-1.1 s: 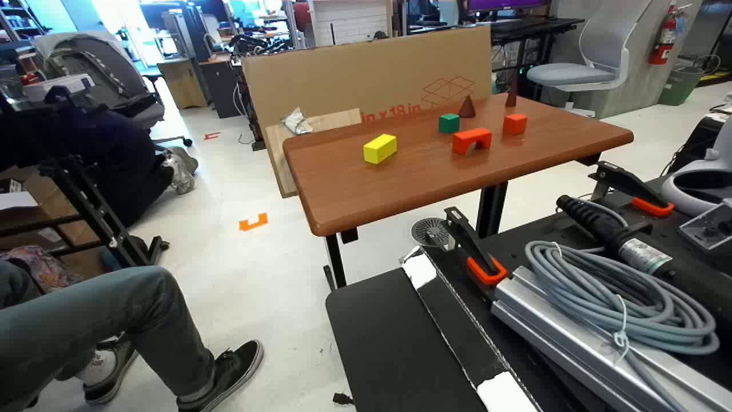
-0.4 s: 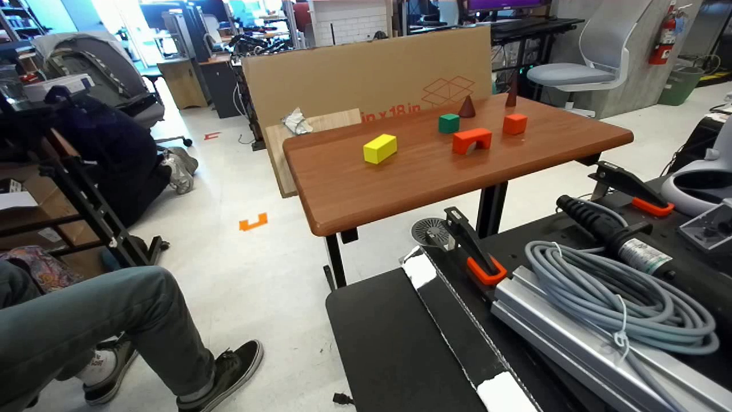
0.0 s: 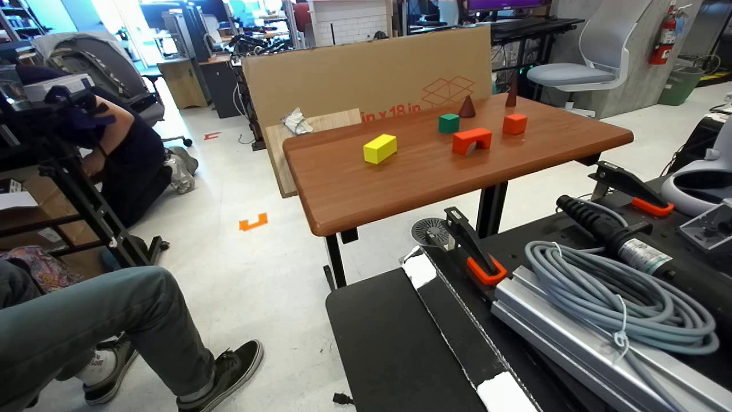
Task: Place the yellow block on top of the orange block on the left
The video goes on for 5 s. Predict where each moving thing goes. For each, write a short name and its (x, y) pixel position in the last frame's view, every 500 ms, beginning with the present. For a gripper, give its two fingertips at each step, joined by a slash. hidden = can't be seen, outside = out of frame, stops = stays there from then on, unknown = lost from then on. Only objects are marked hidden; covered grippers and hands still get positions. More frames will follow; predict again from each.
yellow rectangular block: (380, 149) (380, 149) (380, 149) (380, 149) (380, 149) (380, 149) (379, 150) (379, 136) (408, 107) (442, 104) (466, 118)
gripper: outside outside (413, 46)/(357, 52) (406, 83)/(369, 101) (394, 109)/(365, 126) (393, 131)/(366, 149) (392, 144)/(370, 158) (391, 134)/(370, 145) (421, 104)/(392, 111) (461, 104)/(430, 111) (485, 120)/(453, 127)

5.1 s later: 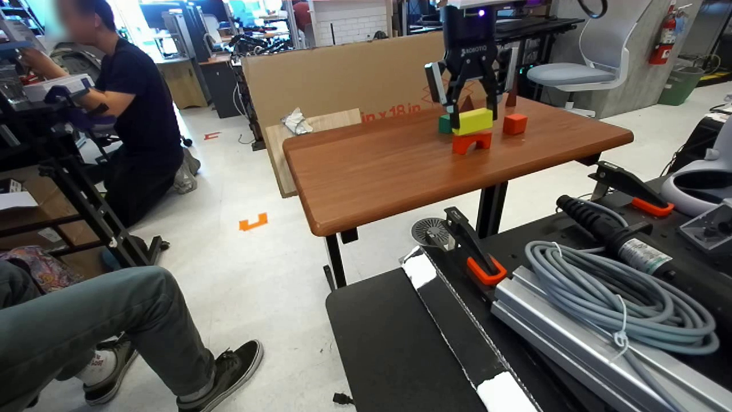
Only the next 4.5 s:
gripper: (490, 120)/(458, 128) (501, 118)/(468, 125) (497, 118)/(464, 126) (489, 120)/(456, 127) (482, 124)/(449, 131) (486, 121)/(453, 127) (488, 122)/(456, 128) (494, 116)/(447, 125) (481, 72)/(432, 76) unknown

